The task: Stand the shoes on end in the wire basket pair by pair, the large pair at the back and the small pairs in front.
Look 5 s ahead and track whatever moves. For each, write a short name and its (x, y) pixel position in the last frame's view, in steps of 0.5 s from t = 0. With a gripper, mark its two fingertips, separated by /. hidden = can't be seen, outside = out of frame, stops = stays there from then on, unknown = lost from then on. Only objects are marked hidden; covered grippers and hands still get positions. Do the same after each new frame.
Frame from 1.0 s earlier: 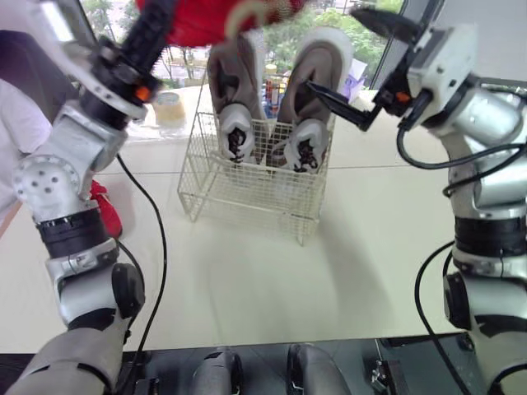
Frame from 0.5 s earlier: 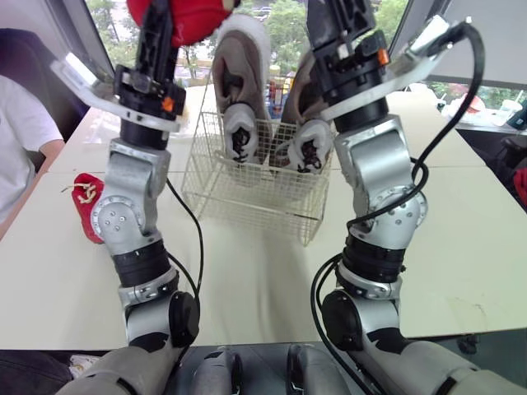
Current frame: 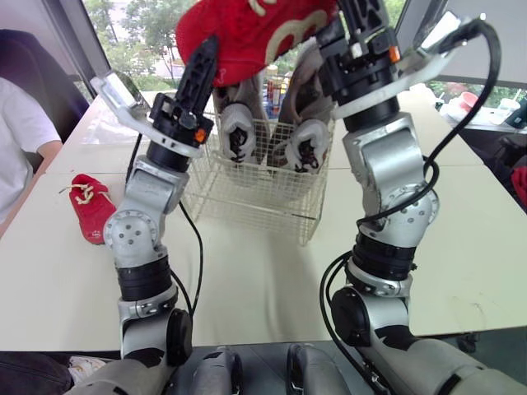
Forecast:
small red shoe with cream laces: (255, 30) (285, 61) (314, 92) (316, 149) (307, 184) (305, 190) (305, 190) (305, 190) (300, 189) (310, 192) (305, 191)
small red shoe with cream laces: (98, 207) (98, 207) (98, 207) (98, 207) (98, 207) (98, 207) (98, 207) (98, 207) (92, 202) (113, 67) (212, 116)
left gripper: (215, 35)/(216, 53) (210, 94)/(224, 105) (204, 153)/(231, 157) (199, 188)/(227, 195) (196, 190)/(224, 198) (128, 158)/(161, 156) (75, 170)/(70, 166) (84, 193)/(80, 189) (87, 189)/(84, 193) (104, 62)/(113, 86) (194, 103)/(199, 117)
right gripper: (317, 0)/(342, 0) (325, 26)/(344, 25) (332, 52)/(345, 49) (317, 131)/(331, 107) (304, 183)/(311, 146) (317, 168)/(310, 112) (338, 235)/(309, 176) (338, 258)/(309, 199) (336, 249)/(316, 193) (319, 201)/(308, 156) (311, 194)/(303, 156)

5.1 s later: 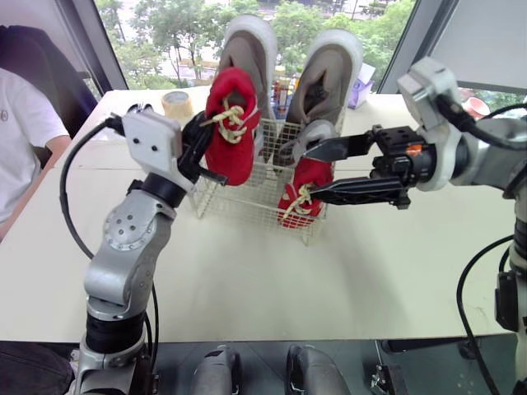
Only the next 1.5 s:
small red shoe with cream laces: (231, 126) (221, 148) (230, 142) (226, 166)
left gripper: (212, 111)/(216, 123) (207, 137)/(211, 146) (211, 134)/(216, 142) (206, 164)/(212, 174)
right gripper: (309, 193)/(302, 156) (308, 190)/(303, 152) (313, 198)/(307, 163) (316, 207)/(310, 170)

